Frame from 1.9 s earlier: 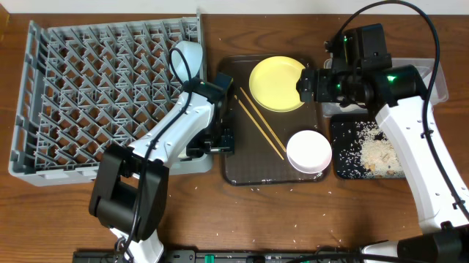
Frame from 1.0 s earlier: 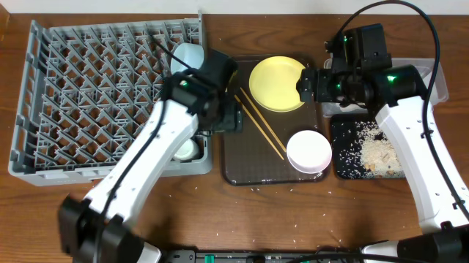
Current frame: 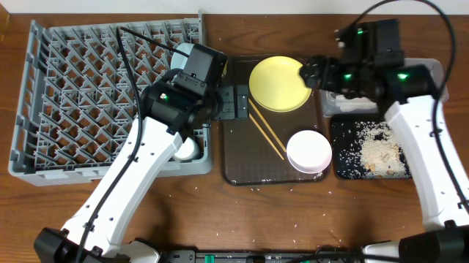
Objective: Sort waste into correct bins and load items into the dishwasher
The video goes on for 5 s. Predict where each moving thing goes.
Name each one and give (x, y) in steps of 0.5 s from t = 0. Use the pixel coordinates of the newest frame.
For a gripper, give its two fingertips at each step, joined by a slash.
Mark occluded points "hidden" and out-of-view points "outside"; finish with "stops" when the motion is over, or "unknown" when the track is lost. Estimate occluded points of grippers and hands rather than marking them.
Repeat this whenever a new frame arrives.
white bowl: (309, 151) (309, 151) (309, 151) (309, 151) (313, 149) (302, 127) (201, 86) (151, 71) (155, 80) (158, 90) (159, 95)
robot's left gripper: (216, 92)/(256, 92) (263, 113)/(297, 117) (290, 135)/(315, 139) (300, 130)/(320, 134) (305, 136)/(312, 138) (300, 125)/(301, 125) (184, 72)/(185, 72) (128, 66)/(129, 65) (149, 74)/(150, 74) (149, 88)/(150, 88) (149, 94)/(150, 94)
robot's right gripper: (302, 71)/(335, 78) (401, 69)/(432, 95) (409, 72)/(439, 100) stops

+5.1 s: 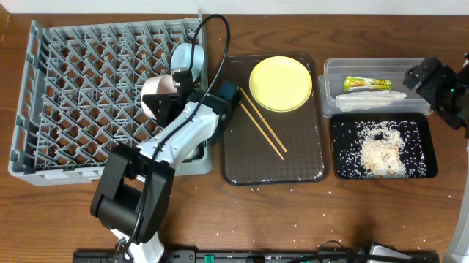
white bowl: (159, 96) (175, 99) (185, 103) (187, 110) (188, 115) stops
yellow plate: (281, 84) (281, 84) (281, 84) (281, 84) (281, 84) (281, 84) (282, 84) (292, 85) (294, 82) (289, 73) (259, 29)
robot's left gripper: (150, 94)/(151, 94) (159, 98)/(169, 98) (168, 99)/(191, 106) (217, 95)/(246, 101) (259, 77)/(285, 70) (268, 93)/(283, 85) (273, 100)/(283, 92) (279, 98)/(280, 98) (279, 95)/(280, 95) (273, 85)/(274, 84) (217, 35)/(218, 34)

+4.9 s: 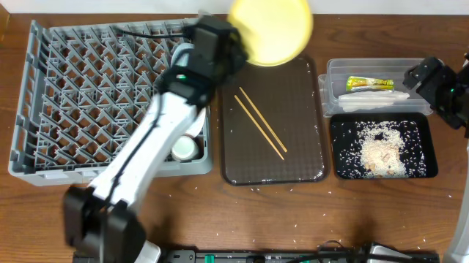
yellow plate: (270, 27) (216, 37) (162, 48) (130, 55) (138, 57) (145, 51) stops
wooden chopstick: (259, 128) (259, 128) (259, 128) (259, 128) (259, 128) (259, 128) (259, 128) (259, 128) (259, 128) (259, 130) (184, 92)
robot's left gripper: (243, 36)/(244, 35) (134, 39)/(136, 38) (109, 38)/(111, 37) (102, 38)/(104, 38) (97, 47)/(120, 41) (93, 35)/(126, 26) (217, 66)/(241, 62) (254, 114)/(266, 109) (260, 119)/(267, 116) (267, 122)/(268, 121) (194, 68)/(196, 68)

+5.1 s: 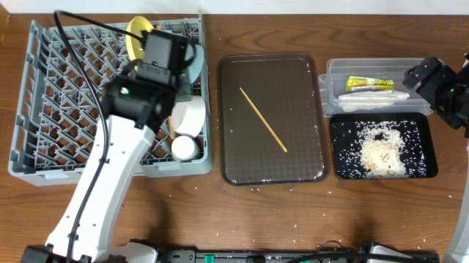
wooden chopstick: (166, 83) (160, 114) (164, 121) stops
wooden chopstick: (263, 120) (263, 120) (263, 120) (263, 120) (263, 120) (263, 120) (259, 120) (248, 121) hidden (156, 109) (158, 116)
robot's left gripper: (173, 66)/(175, 66) (149, 87)/(160, 88) (183, 77)/(194, 76) (255, 98)/(264, 95) (262, 107)/(270, 104) (269, 114)/(277, 111) (275, 117)/(276, 116) (257, 118)/(259, 118) (172, 80)/(173, 81) (161, 96)/(163, 96) (151, 101)/(171, 103)

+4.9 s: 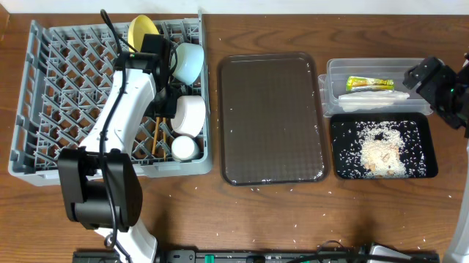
robot's left gripper: (153, 102)/(172, 104) (139, 88)/(173, 88) (135, 97)/(175, 99) (118, 88)/(161, 93) (97, 132)/(140, 130) (110, 146)/(147, 142) stops
robot's right gripper: (409, 72)/(439, 100) (409, 72)/(439, 100) (409, 72)/(439, 100) (408, 72)/(439, 100) (409, 72)/(439, 100) (409, 72)/(439, 100) (409, 72)/(439, 100) (409, 72)/(439, 100) (400, 72)/(439, 89) (358, 133)/(399, 134) (346, 152)/(386, 151)

